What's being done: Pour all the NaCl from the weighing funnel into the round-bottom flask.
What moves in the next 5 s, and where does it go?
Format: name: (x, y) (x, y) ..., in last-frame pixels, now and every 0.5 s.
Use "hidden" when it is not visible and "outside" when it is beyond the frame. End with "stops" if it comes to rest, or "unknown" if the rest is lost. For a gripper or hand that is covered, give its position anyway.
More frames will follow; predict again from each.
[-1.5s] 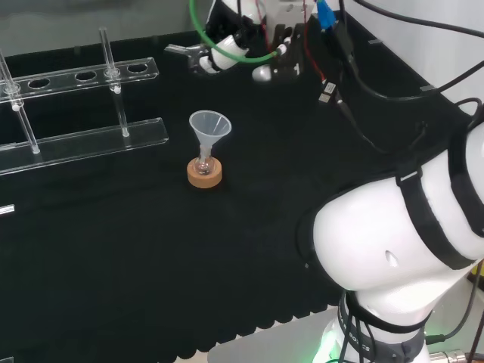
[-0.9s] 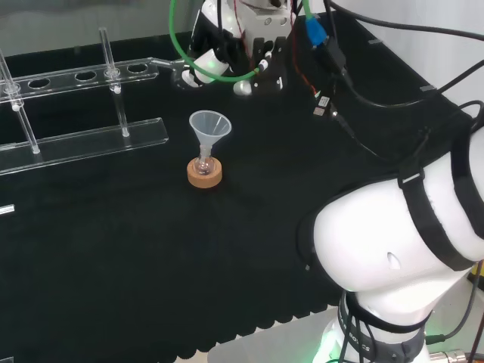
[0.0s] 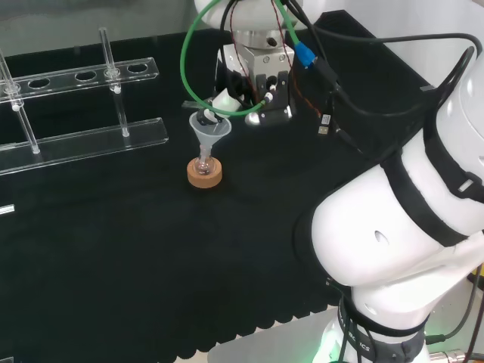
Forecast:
glass weighing funnel: (201, 112) (212, 121) (223, 130) (223, 110) (219, 116) (220, 118) (222, 119) (225, 121) (222, 121) (220, 114) (222, 104)
robot's hand: (198, 119) (216, 130) (221, 135) (224, 116) (219, 120) (221, 121) (222, 121) (226, 124) (222, 123) (216, 106) (220, 106)

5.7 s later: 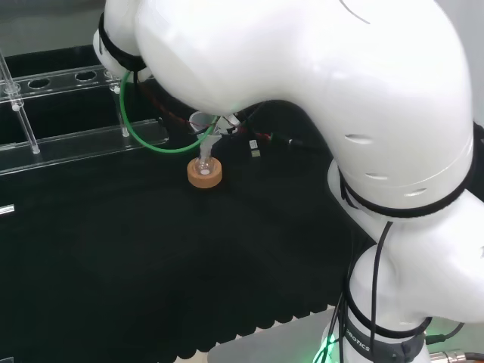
glass weighing funnel: (218, 126) hidden hidden hidden hidden hidden hidden hidden hidden hidden (290, 30)
robot's hand: (228, 128) (233, 121) (229, 109) (219, 106) (213, 110) (207, 113) (201, 116) (213, 114) (224, 99) (242, 62) (291, 35)

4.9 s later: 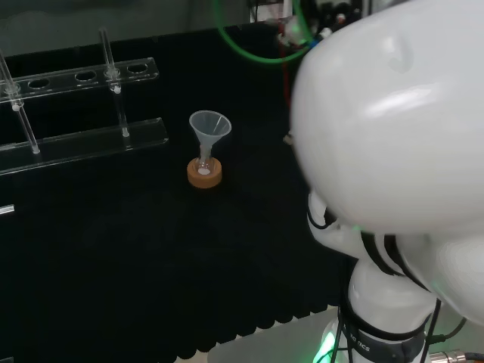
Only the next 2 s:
glass weighing funnel: (284, 30) (313, 31) (311, 43) (310, 55) (309, 62)
robot's hand: (278, 39) (312, 37) (311, 53) (306, 66) (298, 78)

